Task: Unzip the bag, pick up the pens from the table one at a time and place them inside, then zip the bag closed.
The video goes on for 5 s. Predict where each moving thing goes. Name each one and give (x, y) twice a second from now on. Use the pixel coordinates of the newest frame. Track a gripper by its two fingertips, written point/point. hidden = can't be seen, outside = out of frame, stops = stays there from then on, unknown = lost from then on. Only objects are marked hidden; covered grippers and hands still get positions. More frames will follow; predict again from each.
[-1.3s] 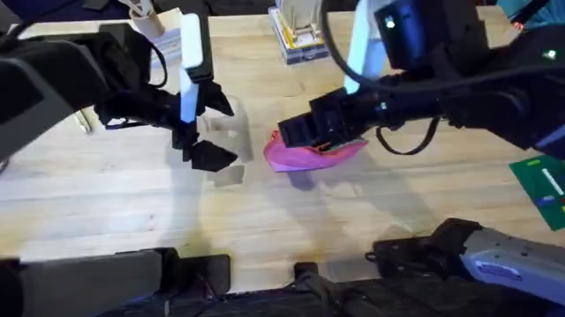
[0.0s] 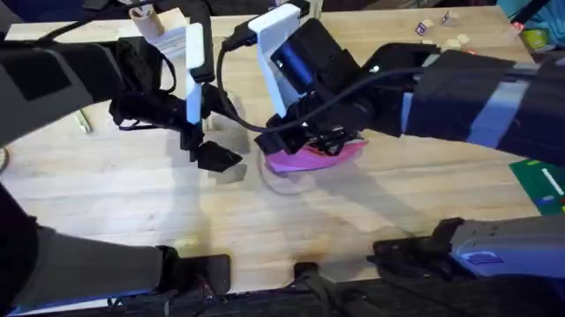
pink zippered pouch: (315, 150) (315, 148) (315, 144) (316, 141) (316, 141) (317, 140) (319, 137) stops
robot's left gripper: (241, 118)/(245, 153) (241, 118)/(245, 153) (249, 112)/(254, 148) (267, 112)/(268, 150) (278, 121)/(278, 144) (279, 129)/(279, 129) stops
robot's right gripper: (265, 140)/(271, 134) (267, 135)/(267, 135) (268, 121)/(268, 121) (270, 114)/(270, 114) (270, 114)/(270, 114) (274, 112)/(274, 112) (316, 103)/(316, 103) (365, 91)/(365, 91) (381, 100)/(382, 100) (382, 108)/(382, 108) (380, 68)/(406, 91)

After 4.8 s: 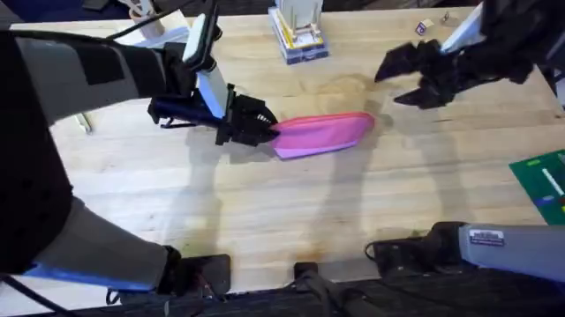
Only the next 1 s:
robot's left gripper: (281, 128)/(281, 128) (280, 128)/(280, 128) (281, 109)/(281, 146)
robot's right gripper: (378, 76)/(398, 96) (390, 55)/(420, 75) (396, 58)/(431, 68)

